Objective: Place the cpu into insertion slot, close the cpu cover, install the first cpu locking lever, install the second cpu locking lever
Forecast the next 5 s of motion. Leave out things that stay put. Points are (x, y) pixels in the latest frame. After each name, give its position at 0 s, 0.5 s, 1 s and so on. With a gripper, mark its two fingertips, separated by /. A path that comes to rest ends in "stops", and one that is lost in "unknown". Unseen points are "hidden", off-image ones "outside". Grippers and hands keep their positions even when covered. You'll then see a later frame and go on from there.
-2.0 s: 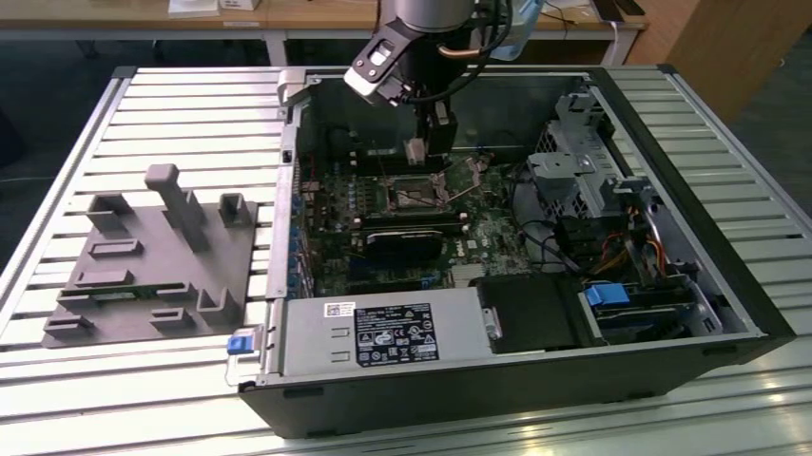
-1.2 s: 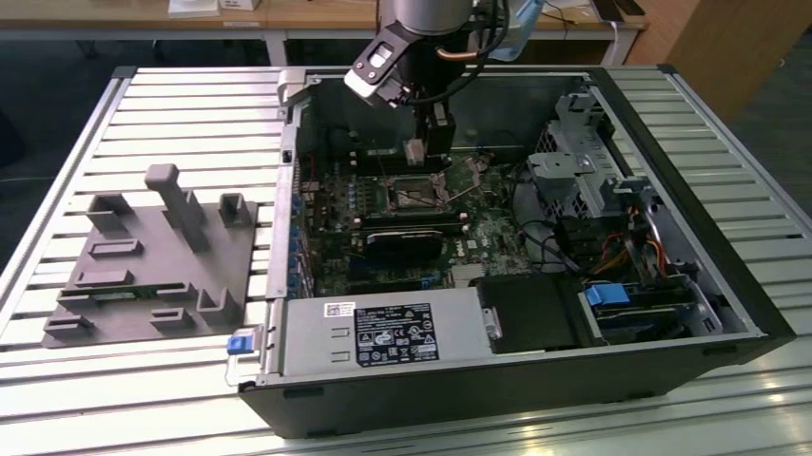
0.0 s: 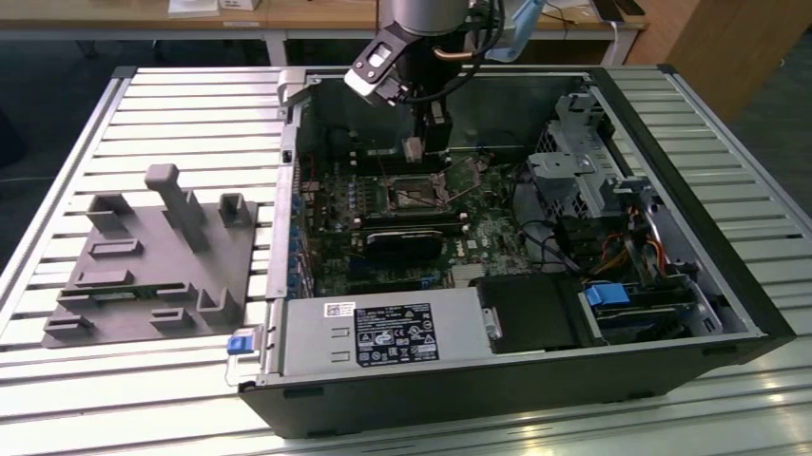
silver CPU chip: (419, 148) (418, 150) (418, 152) (418, 153) (417, 155) (417, 156) (417, 158) (416, 160) (416, 162) stops
gripper: (428, 172)/(422, 149) (428, 173)/(422, 150) (427, 175)/(421, 152) (427, 176)/(421, 153) (427, 178)/(421, 155) (426, 179)/(420, 157) (426, 181)/(420, 158) (425, 183)/(419, 160) stops

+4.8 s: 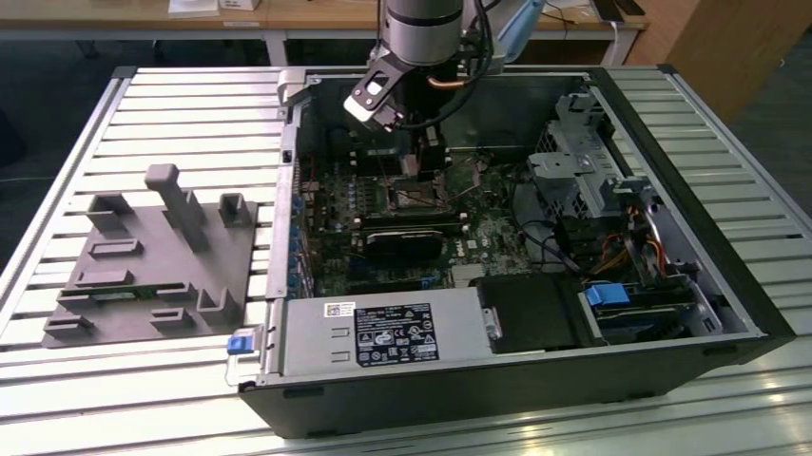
silver CPU chip: (415, 166) (415, 169) (414, 172) (414, 175) (414, 179) (414, 181) (413, 183) stops
gripper: (424, 187)/(419, 164) (424, 190)/(418, 167) (423, 193)/(418, 170) (421, 197)/(417, 174) (420, 200)/(416, 178) (420, 202)/(416, 180) (419, 205)/(415, 183) stops

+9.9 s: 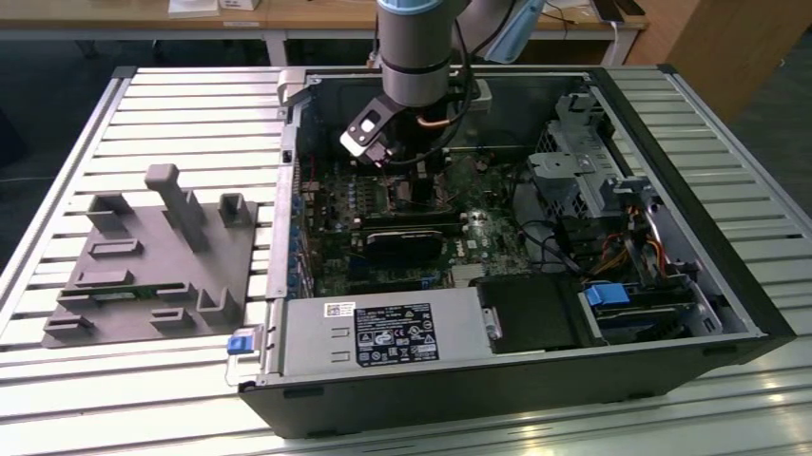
gripper: (418, 213)/(414, 188) (418, 212)/(414, 186) (418, 210)/(414, 184) (418, 203)/(415, 187) (418, 198)/(416, 191) (417, 194)/(417, 193) stops

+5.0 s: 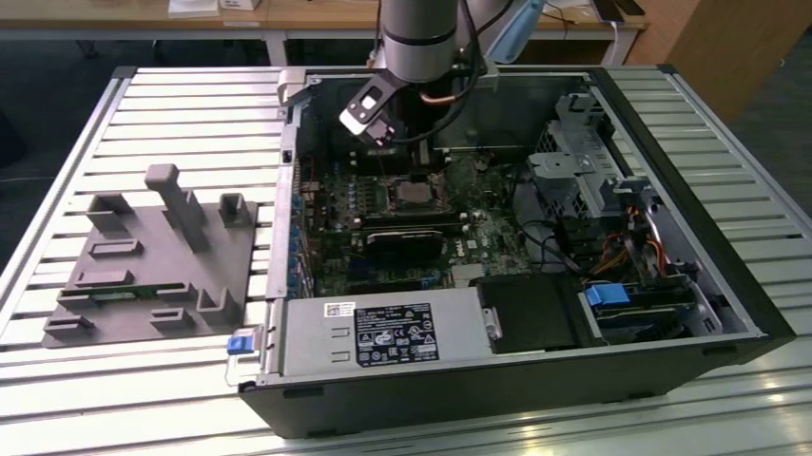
gripper: (418, 188)/(418, 188) (418, 183)/(418, 182) (419, 176)/(419, 176) (420, 173)/(420, 173) (422, 173)/(422, 173) (422, 173)/(422, 172) (425, 173)/(425, 172) (433, 172)/(433, 172) (434, 170)/(434, 170) (441, 170)/(441, 170) (448, 170)/(448, 169)

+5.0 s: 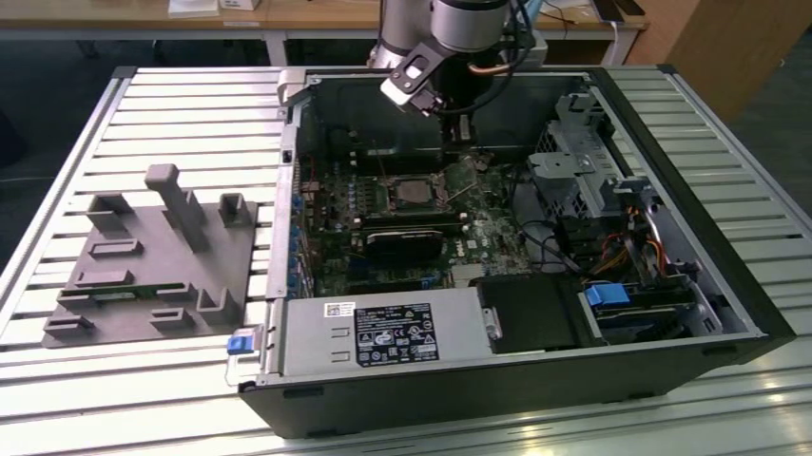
gripper: (448, 170)/(448, 169) (456, 169)/(456, 169) (461, 169)/(461, 169) (465, 169)/(465, 169) (470, 169)/(470, 168) (473, 169)/(473, 169) (476, 169)/(476, 169) (477, 170)/(477, 169) (480, 170)/(480, 169) stops

